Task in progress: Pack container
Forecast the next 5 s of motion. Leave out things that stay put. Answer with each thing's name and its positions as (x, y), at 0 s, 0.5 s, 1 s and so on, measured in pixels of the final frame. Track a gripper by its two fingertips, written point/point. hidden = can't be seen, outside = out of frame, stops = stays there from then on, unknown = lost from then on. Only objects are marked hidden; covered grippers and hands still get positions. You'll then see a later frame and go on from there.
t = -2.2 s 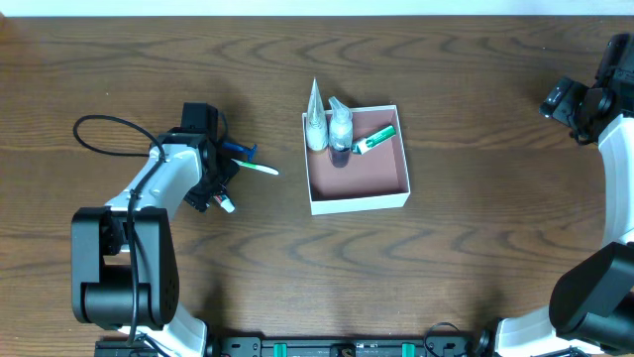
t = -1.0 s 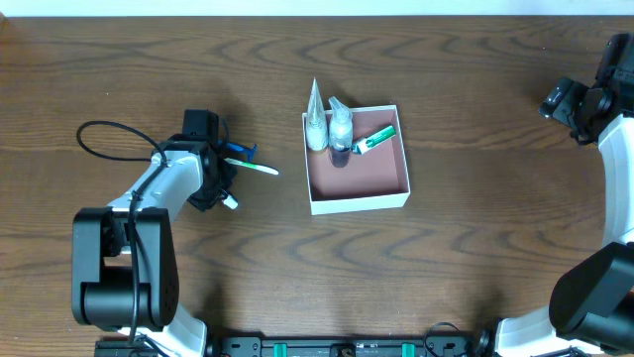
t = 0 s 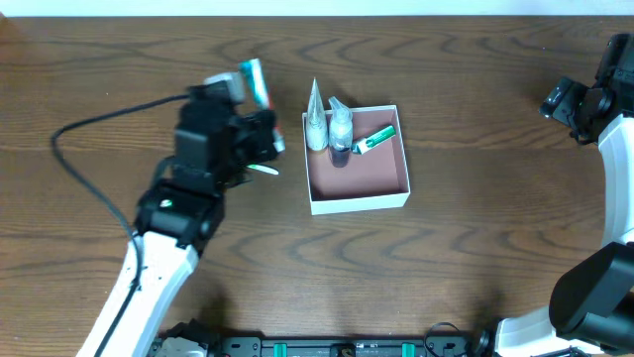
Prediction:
Colgate toothpaste tube: (263, 104) (317, 133) (358, 162) (349, 185) stops
robot's left gripper: (275, 113)/(279, 112) (365, 144)/(369, 148) (354, 154)/(355, 158) (343, 134)/(357, 179) (352, 125)/(379, 174) (226, 130)/(282, 136) (185, 141)/(228, 114) (214, 165)/(246, 134) (222, 185)/(237, 146) (225, 192)/(233, 153) (231, 194)/(239, 152)

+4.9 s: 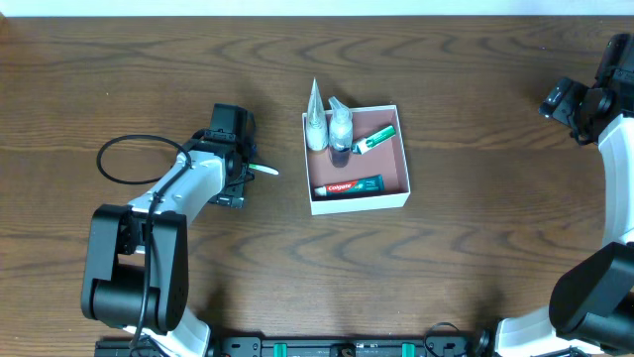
green and white toothbrush: (235, 162) (235, 162) (235, 162) (235, 162) (235, 162) (235, 163) (235, 172) (233, 186) (230, 179) (227, 172) (217, 149)
robot's left gripper: (231, 194)/(238, 152) (237, 197)/(238, 154) (229, 211)/(227, 169) (216, 186)/(224, 143) (223, 194)/(230, 152) (224, 197)/(231, 157) (222, 212)/(231, 173) (227, 190)/(228, 187) (226, 189)/(226, 187) (223, 181)/(224, 181) (212, 141)/(213, 140)

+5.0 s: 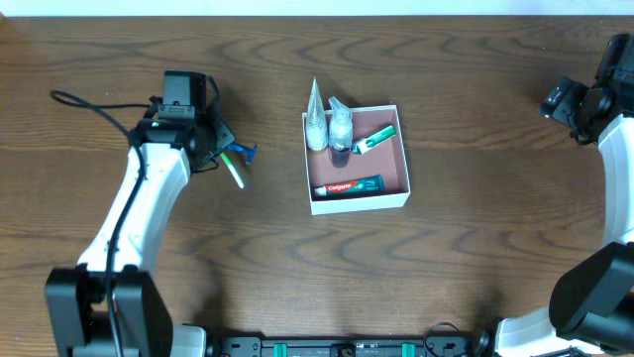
green and white toothbrush: (217, 149) (243, 126) (263, 105) (304, 111) (372, 147) (372, 165) hidden (354, 172) stops
robot's left gripper: (212, 141)/(213, 140) (239, 120)/(241, 119) (262, 101)/(263, 101) (324, 110)/(325, 111) (372, 147)/(372, 148) (369, 160)/(369, 161) (359, 155)/(359, 170) (358, 135)/(364, 167) (274, 96)/(324, 132) (189, 103)/(246, 94) (186, 110)/(221, 79)

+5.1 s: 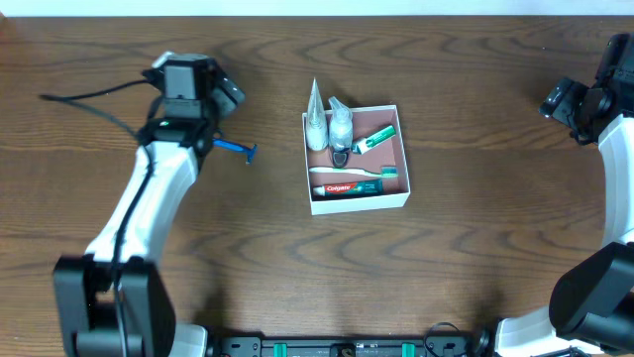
blue disposable razor: (232, 147) (232, 147) (232, 147) hidden hidden (229, 161) hidden hidden hidden hidden hidden
robot's left gripper: (195, 115)/(229, 84) (225, 149)/(248, 113) (225, 162)/(247, 127) (229, 168)/(249, 136) (231, 177)/(246, 155) (226, 187)/(245, 168) (223, 178)/(229, 173) (227, 170)/(229, 169) (224, 115)/(227, 114) (323, 106)/(327, 107) (373, 155)/(376, 158)

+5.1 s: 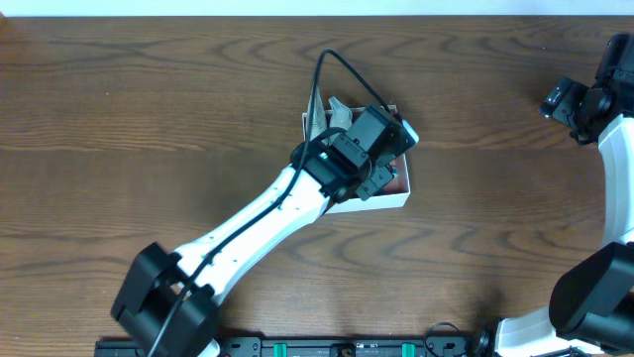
robot's left gripper: (371, 159)/(374, 163) (324, 140)/(338, 163) (341, 140)/(364, 184) (368, 159)/(386, 208) (361, 167)/(384, 216) (293, 128)/(337, 172) (198, 119)/(259, 149) (205, 170)/(261, 194) (192, 185)/(247, 203) (197, 194)/(249, 211) (197, 194)/(249, 211)

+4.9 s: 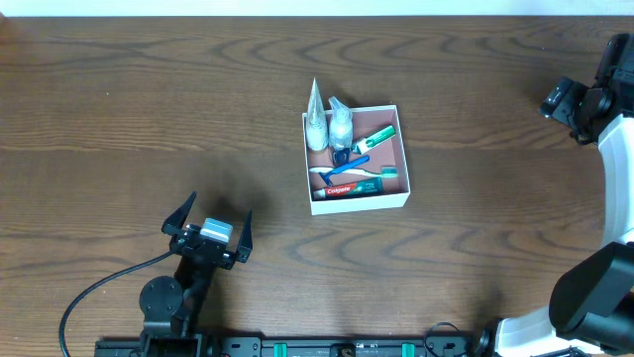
robot's right gripper: (558, 103)/(607, 131) (558, 103)/(607, 131) (558, 92)/(611, 119) (518, 102)/(584, 119) (486, 169)/(544, 175) (466, 189)/(520, 190) (455, 201)/(510, 198) (457, 201)/(513, 196) (465, 200)/(523, 196) (476, 196)/(533, 200) (479, 195)/(535, 201)

